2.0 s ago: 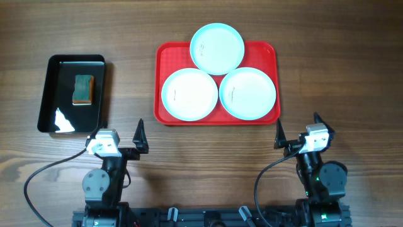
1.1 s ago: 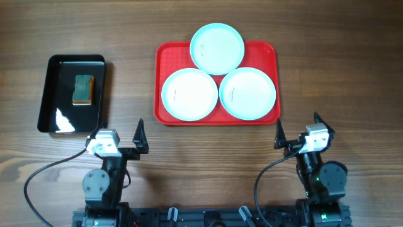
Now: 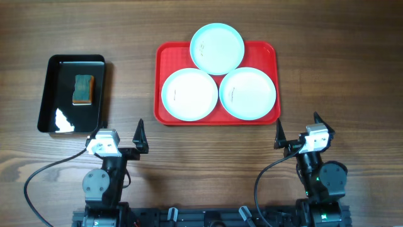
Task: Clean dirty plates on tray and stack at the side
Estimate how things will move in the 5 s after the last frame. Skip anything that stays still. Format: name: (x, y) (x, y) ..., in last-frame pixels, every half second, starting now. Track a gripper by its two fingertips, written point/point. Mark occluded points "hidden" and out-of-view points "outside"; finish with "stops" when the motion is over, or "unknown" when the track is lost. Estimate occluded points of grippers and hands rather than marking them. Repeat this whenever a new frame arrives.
robot's left gripper: (108, 120)/(141, 121) (144, 123)/(165, 133) (148, 120)/(163, 140) (104, 110)/(133, 101) (86, 71)/(118, 55) (53, 84)/(86, 72) (47, 90)/(77, 77) (66, 88)/(91, 83) (74, 94)/(94, 91) (84, 92)/(84, 92) (70, 93)/(97, 88)

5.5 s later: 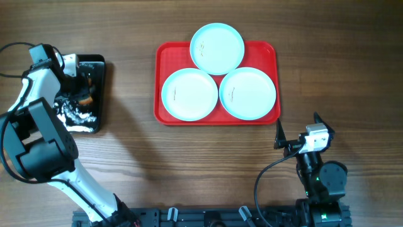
green and orange sponge: (83, 91) (63, 70) (65, 70) (69, 82) (73, 94) (70, 87) (67, 77) (55, 65) (47, 59) (73, 45) (157, 60)
robot's left gripper: (86, 90)/(87, 90) (65, 68)/(65, 68) (66, 67)/(66, 67) (69, 81)/(69, 81) (75, 94)/(75, 94) (61, 74)/(61, 74) (75, 85)/(75, 85) (57, 64)/(57, 64) (64, 74)/(64, 74) (69, 40)/(69, 40) (164, 60)/(164, 60)

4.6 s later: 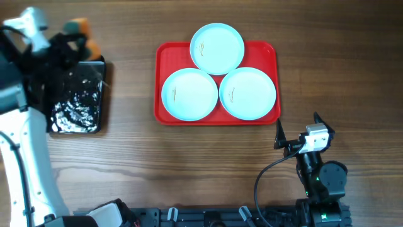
green and orange sponge: (83, 40) (168, 64) (191, 78) (188, 88) (185, 88) stops
robot's left gripper: (96, 38)/(96, 38) (179, 67)/(179, 67) (195, 77)/(195, 77) (189, 86)/(189, 86) stops
robot's right gripper: (278, 119)/(313, 113) (278, 119)/(313, 113) (277, 119)/(312, 111) (261, 138)/(282, 113) (261, 102)/(288, 80) (247, 53)/(269, 50) (234, 65)/(242, 65) (219, 66)/(235, 66) (212, 77)/(224, 74) (212, 81)/(221, 79) (206, 82)/(214, 80)

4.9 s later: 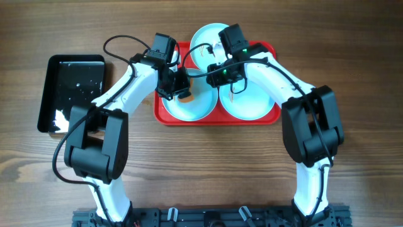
green and orange sponge: (185, 90) (185, 90) (188, 92) (185, 95) (180, 95) (172, 94) (178, 94) (179, 92) (174, 88) (181, 92) (194, 100)
robot's left gripper: (187, 89)/(188, 89) (187, 89)/(188, 89) (191, 90)/(191, 90) (186, 96)/(186, 96) (182, 95)/(184, 95) (161, 95)/(161, 95) (173, 94)/(174, 94) (190, 91)/(190, 91) (179, 86)/(179, 86) (168, 92)/(168, 92) (201, 101)/(201, 101)
robot's right gripper: (207, 81)/(216, 79) (207, 86)/(211, 85) (209, 86)/(209, 86) (209, 86)/(210, 86) (210, 87)/(210, 87) (209, 89)/(210, 89) stops

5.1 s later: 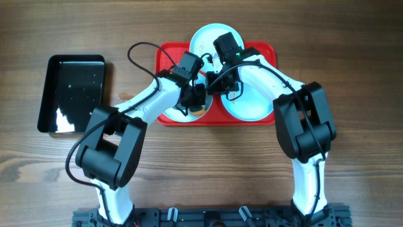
green and orange sponge: (196, 102) (172, 97) (168, 90) (169, 84) (168, 84) (168, 84) (168, 84) stops
light blue plate: (185, 96) (185, 95) (193, 88) (207, 77) (228, 61) (227, 58) (227, 56) (248, 53) (288, 47) (314, 50) (320, 66)
robot's left gripper: (198, 103)/(198, 103) (166, 99)/(166, 99) (167, 71)/(167, 71) (167, 81)/(167, 81) (167, 82)/(167, 82) (167, 82)/(167, 82) (167, 81)/(167, 81) stops
robot's right gripper: (210, 92)/(211, 92) (210, 92)/(211, 92) (211, 89)/(212, 89) (237, 69)/(237, 69) (257, 54)/(257, 54) (244, 43)/(244, 43) (249, 41)/(249, 41) (253, 59)/(253, 59) (307, 53)/(307, 53) (336, 78)/(336, 78) (336, 87)/(336, 87)

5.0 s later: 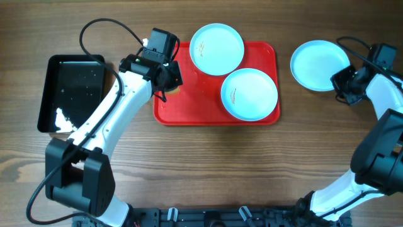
green and orange sponge: (171, 82) (171, 82) (172, 81) (172, 81) (174, 80) (174, 80) (174, 80) (173, 80) (165, 84) (170, 90) (180, 93)
pale mint plate: (217, 49) (217, 49) (217, 49) (217, 49) (216, 49) (214, 50) (211, 51) (196, 61) (187, 82) (186, 88) (188, 86)
robot's left gripper: (170, 79)/(170, 79) (170, 79)/(170, 79) (171, 78)/(171, 77) (172, 78)/(172, 78) (173, 77)/(174, 77) (173, 77)/(174, 77) (173, 77)/(174, 77) (173, 77)/(173, 77) (161, 77)/(161, 77) (170, 93)/(170, 93) (184, 90)/(184, 90)
robot's right gripper: (336, 87)/(336, 87) (324, 76)/(331, 91) (270, 31)/(293, 45) (239, 38)/(259, 46) (239, 52)/(250, 57) (233, 56)/(240, 59) (235, 59)/(236, 60) (219, 64)/(219, 65) (212, 87)/(212, 87) stops

